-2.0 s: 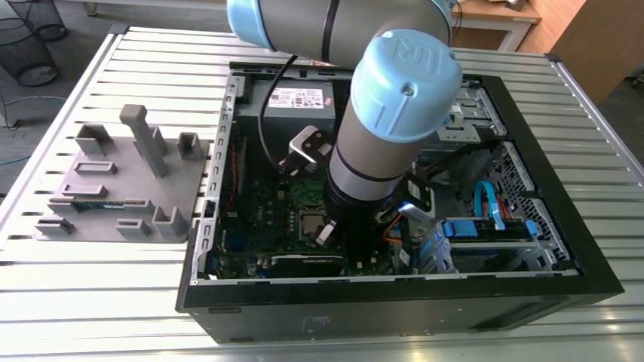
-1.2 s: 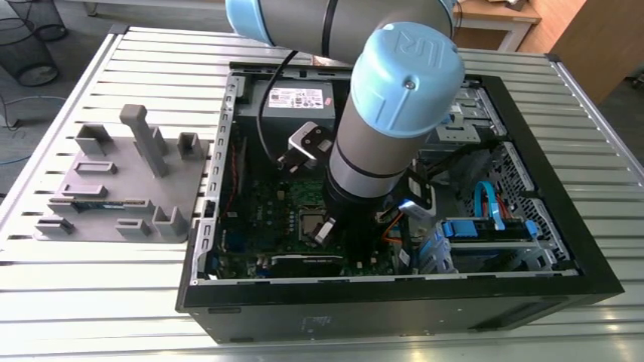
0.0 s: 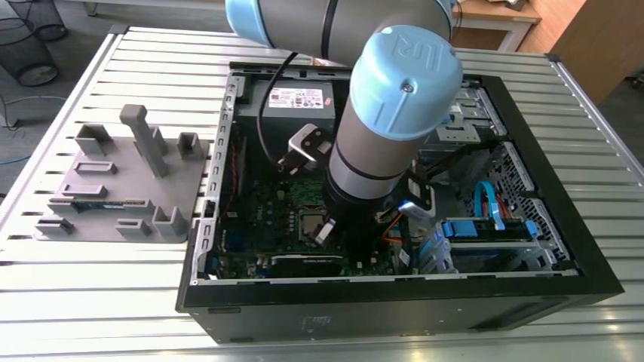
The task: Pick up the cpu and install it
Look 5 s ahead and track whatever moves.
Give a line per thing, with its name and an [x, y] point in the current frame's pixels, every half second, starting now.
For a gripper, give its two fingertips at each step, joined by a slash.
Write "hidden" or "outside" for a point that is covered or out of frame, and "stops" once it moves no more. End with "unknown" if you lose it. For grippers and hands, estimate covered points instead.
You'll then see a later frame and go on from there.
gripper: [338, 237]/[338, 237] [339, 238]/[339, 239] [339, 238]/[339, 239] [338, 238]/[338, 238] [337, 236]/[337, 236] [338, 233]/[338, 233] [339, 228]/[339, 228] [340, 225]/[340, 225] [338, 225]/[337, 225] [332, 223]/[332, 224] [329, 220]/[328, 220]

